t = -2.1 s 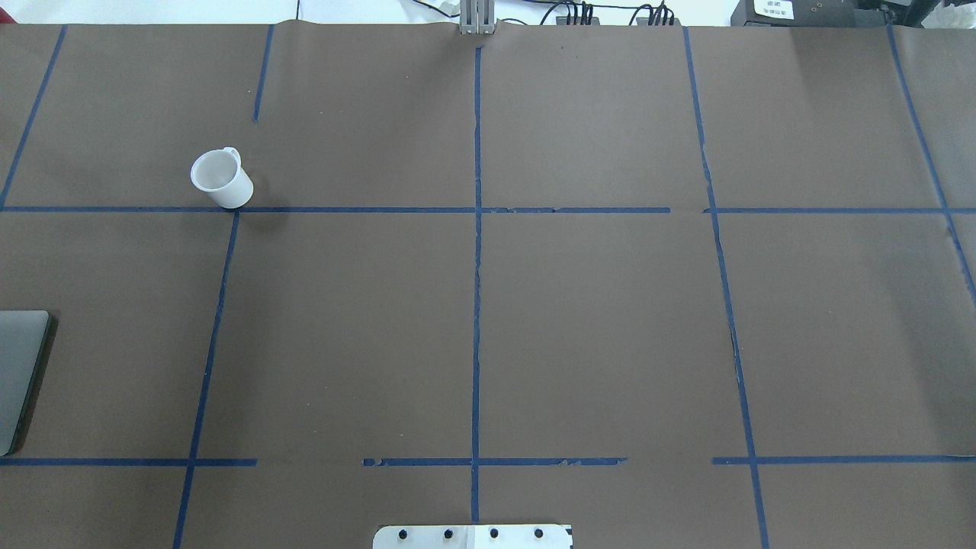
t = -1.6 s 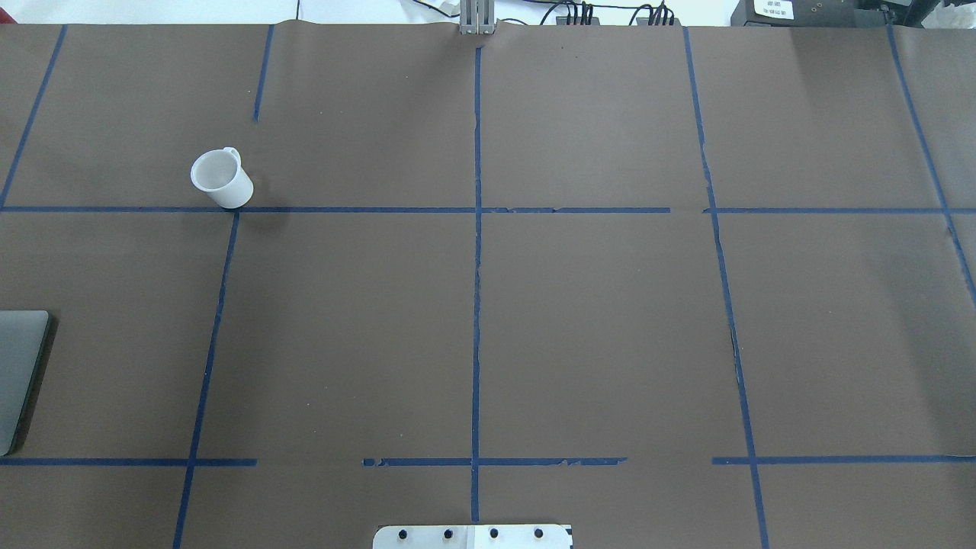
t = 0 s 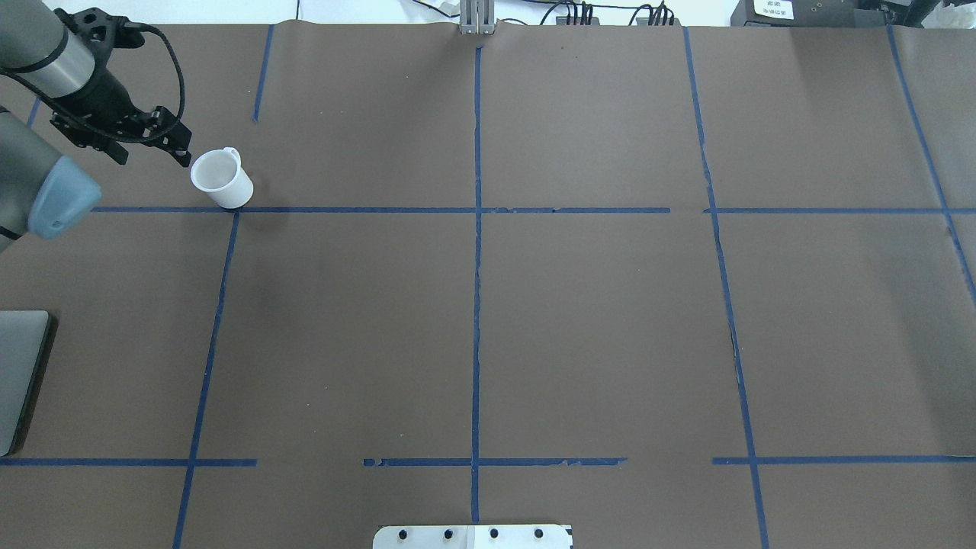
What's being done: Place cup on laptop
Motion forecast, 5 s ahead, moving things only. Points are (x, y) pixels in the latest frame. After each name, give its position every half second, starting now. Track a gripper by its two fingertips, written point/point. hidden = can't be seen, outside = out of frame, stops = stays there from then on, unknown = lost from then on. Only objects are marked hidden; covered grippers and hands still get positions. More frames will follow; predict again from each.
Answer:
white cup with handle: (223, 178) (223, 178) (223, 178) (223, 178) (210, 167) (108, 193) (0, 253) hidden hidden hidden hidden
robot's left gripper: (128, 160)/(183, 165) (168, 137)/(219, 144) (193, 136)/(242, 141) (216, 156)/(249, 159) (228, 149)/(237, 149) (133, 154)/(142, 155) outside outside outside outside outside

